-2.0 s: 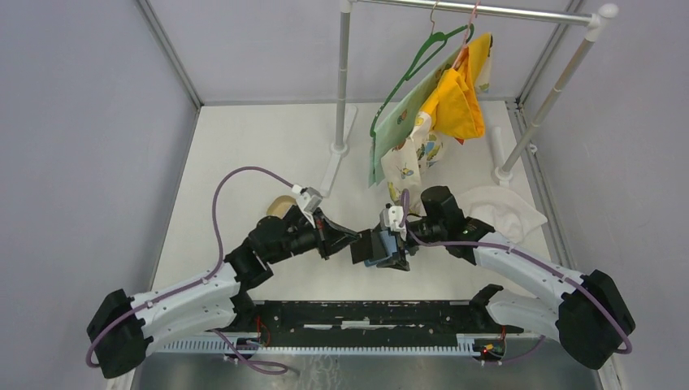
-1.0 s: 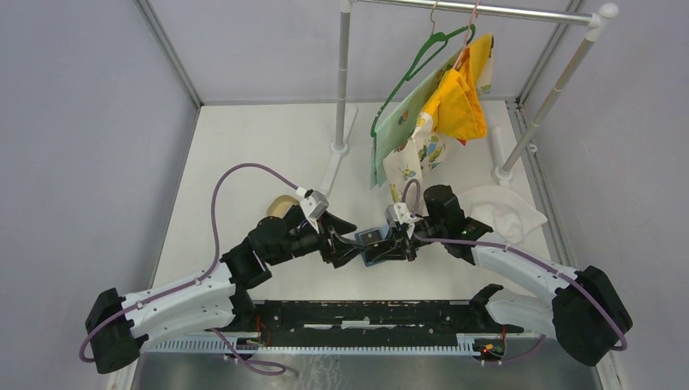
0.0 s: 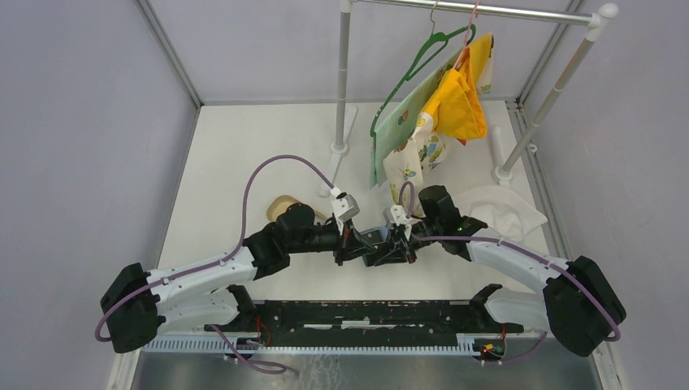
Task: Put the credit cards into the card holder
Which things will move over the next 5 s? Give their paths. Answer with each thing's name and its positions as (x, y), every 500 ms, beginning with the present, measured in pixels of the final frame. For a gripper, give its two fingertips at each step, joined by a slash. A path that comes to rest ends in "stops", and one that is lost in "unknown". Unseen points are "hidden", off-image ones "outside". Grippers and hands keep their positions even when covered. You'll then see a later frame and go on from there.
black credit card: (371, 238) (365, 244) (367, 247) (374, 248) (375, 244) (376, 245) (379, 244) (381, 243) stops
robot's left gripper: (376, 249)/(376, 249) (355, 239)/(355, 239) (367, 239)/(367, 239) (369, 240)/(369, 240) (368, 236)/(368, 236) (368, 237)/(368, 237) (371, 236)/(371, 236) (374, 237)/(374, 237) stops
robot's right gripper: (373, 263)/(373, 263) (390, 233)/(390, 215) (408, 238)/(408, 228) (413, 242)/(413, 231) stops

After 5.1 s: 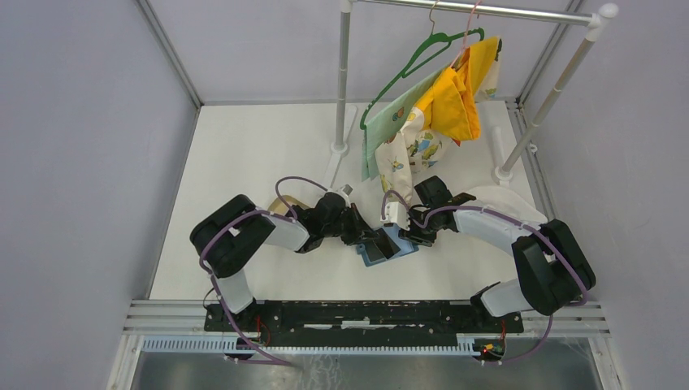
robot's right gripper: (414, 243)/(414, 233) (414, 243)/(414, 233) (414, 243)/(414, 233) (413, 243)/(414, 232) (404, 244)/(402, 231) (378, 252)/(378, 252) (376, 248)/(375, 247) (381, 242)/(381, 242) (391, 237)/(391, 237) (380, 252)/(380, 251) (388, 241)/(388, 241)

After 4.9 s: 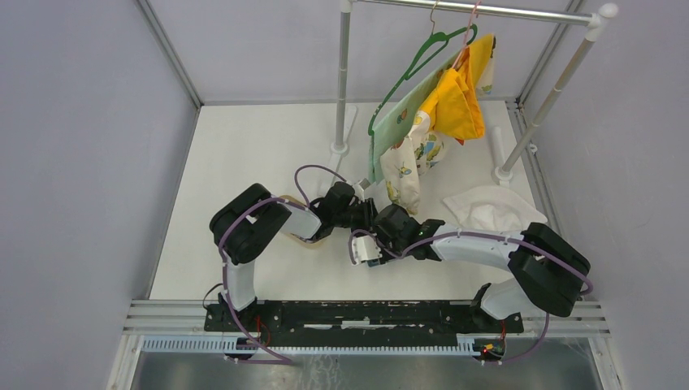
robot's left gripper: (386, 236)/(391, 234) (383, 233)/(390, 231) (369, 220)/(376, 222) (345, 219)/(361, 225) (362, 244)/(367, 246) (381, 238)/(383, 238) stops
robot's right gripper: (388, 242)/(388, 241) (392, 243)/(391, 240) (401, 230)/(404, 204) (408, 242)/(415, 223) (407, 242)/(414, 231) (408, 239)/(414, 231) (407, 238)/(413, 230) (405, 239)/(408, 234) (401, 240)/(404, 236) (399, 242)/(402, 239) (402, 238)/(407, 236)

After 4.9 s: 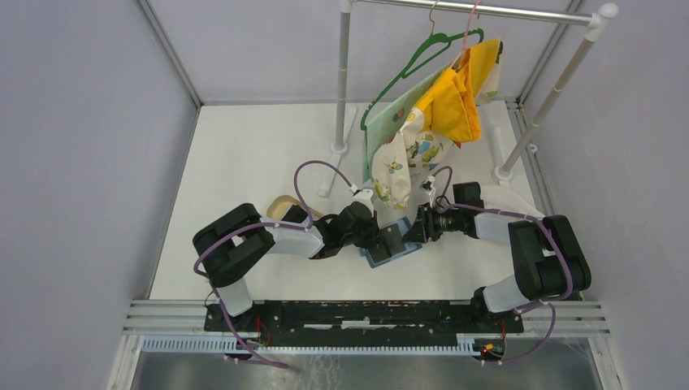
robot's left gripper: (383, 238)/(383, 238) (383, 238)/(383, 238) (385, 241)/(385, 241) (380, 242)/(380, 242) (386, 243)/(386, 243) (389, 244)/(389, 244) (386, 244)/(386, 244) (370, 237)/(370, 237) (360, 235)/(360, 235) (347, 225)/(347, 225) (292, 216)/(312, 216)
robot's right gripper: (402, 239)/(407, 236) (401, 239)/(405, 237) (398, 243)/(400, 243) (399, 242)/(400, 242) (398, 242)/(400, 241) (397, 243)/(399, 241) (397, 243)/(399, 241) (386, 250)/(388, 246) (381, 259)/(382, 252) (382, 256)/(382, 244) (394, 244)/(392, 226)

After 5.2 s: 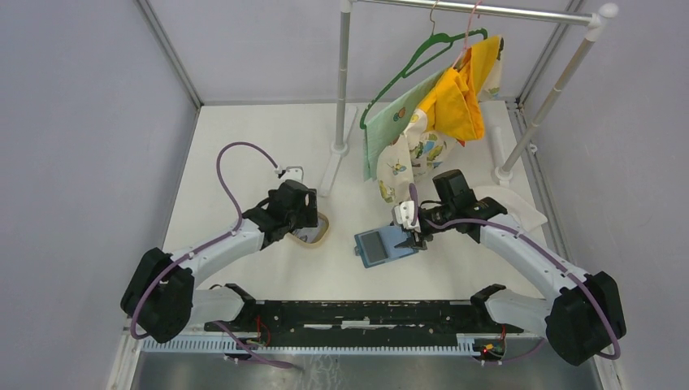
robot's left gripper: (290, 215)/(313, 215) (304, 220)/(318, 220) (315, 224)/(324, 225) (303, 219)/(321, 219) (313, 222)/(320, 222) (289, 210)/(305, 209) (293, 211)/(311, 211) (303, 219)/(315, 219) (307, 222)/(319, 222) (313, 224)/(323, 224) (316, 226)/(323, 225)

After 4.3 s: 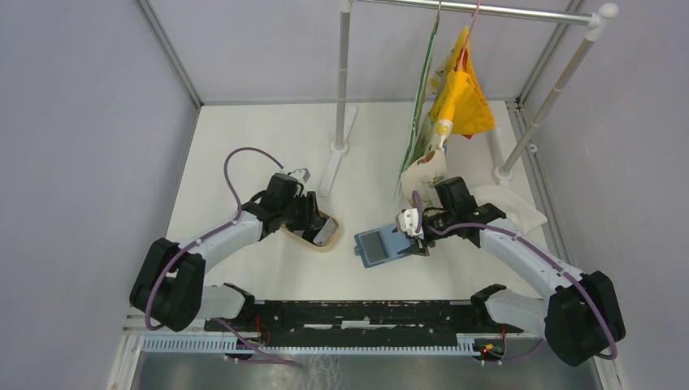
robot's left gripper: (312, 224)/(323, 224) (314, 225)/(323, 225) (316, 224)/(322, 223) (310, 229)/(323, 227) (315, 228)/(326, 227) (325, 229)/(331, 229) (299, 221)/(318, 219) (311, 225)/(326, 224) (323, 225)/(332, 224) (313, 229)/(325, 228) (321, 233)/(332, 232)

